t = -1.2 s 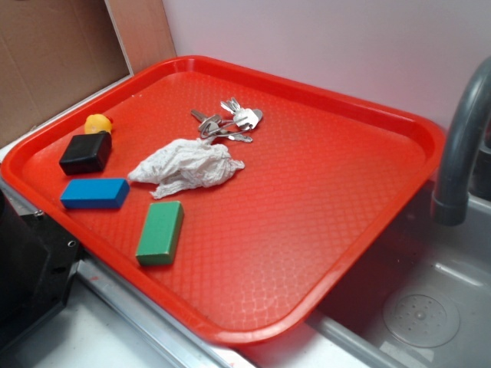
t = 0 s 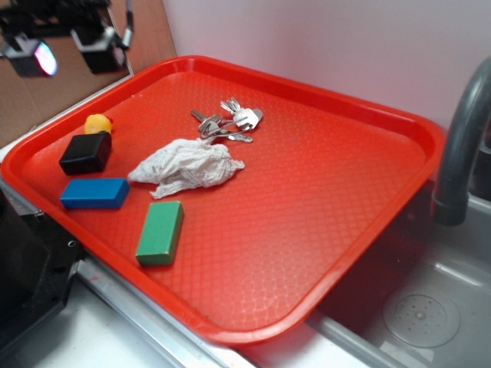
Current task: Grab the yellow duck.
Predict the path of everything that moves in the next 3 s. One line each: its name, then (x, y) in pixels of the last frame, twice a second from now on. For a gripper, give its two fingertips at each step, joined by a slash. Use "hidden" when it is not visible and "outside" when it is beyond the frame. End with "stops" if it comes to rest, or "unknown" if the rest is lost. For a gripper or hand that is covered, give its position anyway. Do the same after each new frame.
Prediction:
yellow rubber duck: (98, 126) (102, 123) (116, 120) (125, 117) (119, 120) hidden hidden
black robot gripper: (42, 74)/(103, 70) (71, 106)/(126, 104) (94, 125)/(142, 124) (103, 128)/(144, 127) (97, 131)/(137, 132) outside outside

